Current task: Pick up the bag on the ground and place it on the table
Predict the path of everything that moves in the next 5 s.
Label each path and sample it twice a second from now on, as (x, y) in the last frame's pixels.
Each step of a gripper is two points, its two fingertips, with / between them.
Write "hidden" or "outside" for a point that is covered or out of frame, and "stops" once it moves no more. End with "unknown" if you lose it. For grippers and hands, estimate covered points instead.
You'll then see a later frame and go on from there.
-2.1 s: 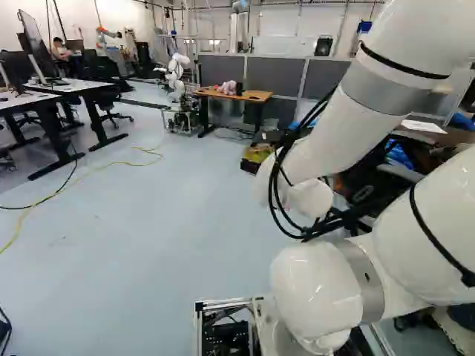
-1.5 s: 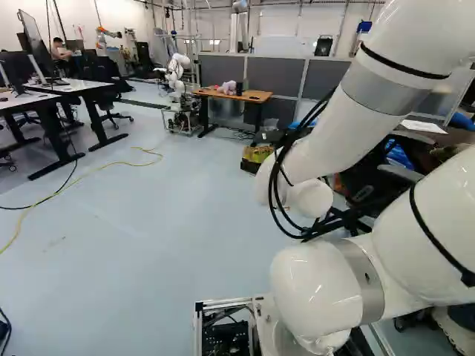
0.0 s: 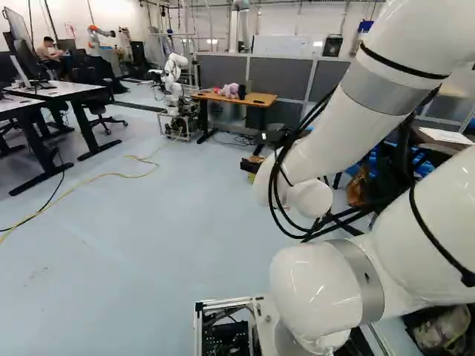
yellow and tan tote bag: (266, 174) (268, 183) (272, 193) (277, 202) (282, 211) (280, 219) (268, 226) (253, 227) (238, 225) (238, 229) (239, 233)

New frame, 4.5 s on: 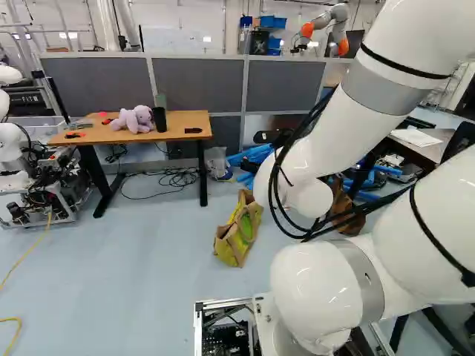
yellow and tan tote bag: (238, 229) (239, 233) (240, 238) (240, 242) stops
robot's right gripper: (246, 160)/(278, 159) (246, 160)/(278, 159) (246, 160)/(278, 159) (245, 158)/(277, 157) (239, 155)/(270, 154) (236, 156)/(265, 155) (236, 159)/(264, 160) (236, 163)/(263, 165) (235, 166)/(261, 170) (234, 169)/(260, 175) (234, 171)/(259, 180)

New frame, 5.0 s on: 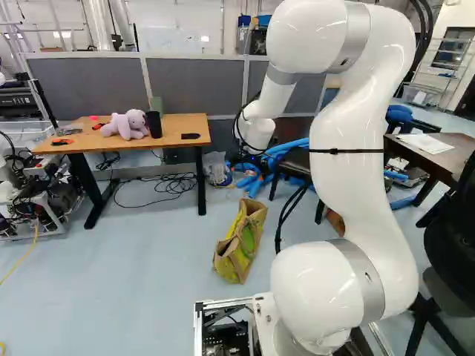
robot's right gripper: (234, 171)/(259, 180) (234, 174)/(257, 184) (237, 179)/(260, 190) (237, 184)/(260, 195) (237, 190)/(259, 200) (236, 195)/(258, 205) (236, 200)/(258, 210) (236, 204)/(257, 214) (235, 209)/(256, 218) (235, 213)/(256, 223) (235, 218)/(255, 227)

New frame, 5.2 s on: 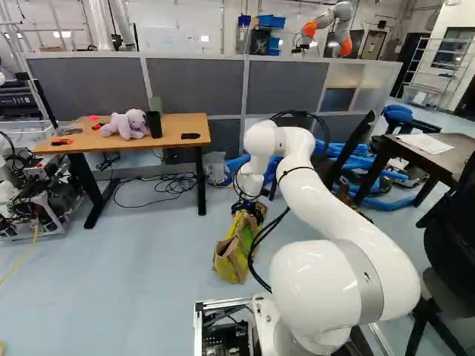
yellow and tan tote bag: (240, 242) (240, 242) (240, 242) (240, 243) (240, 244) (241, 243) (242, 241) (243, 237) (243, 233) (243, 228) (243, 225)
robot's right gripper: (235, 219)/(255, 229) (235, 223)/(254, 233) (234, 227)/(254, 236) (234, 231)/(253, 240) (236, 235)/(250, 242) (242, 239)/(243, 239) (243, 235)/(243, 236) (243, 232)/(244, 232) (244, 228)/(244, 228) (244, 223)/(245, 224) (245, 219)/(245, 219)

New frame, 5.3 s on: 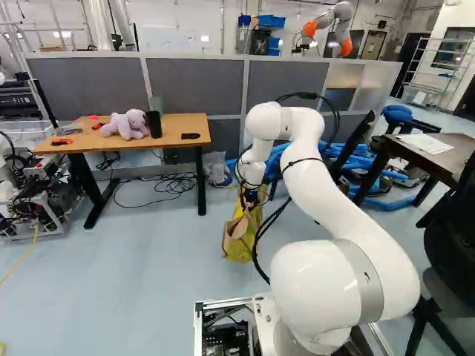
yellow and tan tote bag: (244, 222) (245, 217) (246, 211) (247, 206) (248, 201) (249, 196) (251, 192) (252, 186) (254, 181) (256, 177) (257, 171)
robot's right gripper: (245, 216)/(246, 216) (246, 210)/(247, 211) (247, 204)/(247, 205) (247, 199)/(248, 199) (248, 195)/(248, 195) (248, 191)/(249, 191) (250, 186)/(251, 186) (251, 181)/(252, 181) (253, 175)/(254, 175) (255, 170)/(255, 170) (256, 164)/(257, 164)

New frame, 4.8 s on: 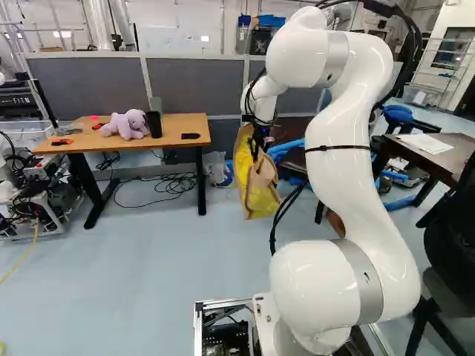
yellow and tan tote bag: (257, 174) (258, 168) (260, 161) (261, 154) (263, 147) (264, 140) (264, 136) (265, 131) (266, 125) (266, 118) (267, 111)
robot's right gripper: (255, 166)/(256, 166) (257, 160)/(258, 160) (258, 153)/(259, 153) (260, 146)/(261, 146) (261, 138)/(262, 138) (262, 131)/(263, 131) (263, 124)/(264, 124) (263, 124)/(264, 124) (264, 119)/(265, 119) (265, 111)/(266, 111) (266, 103)/(266, 103)

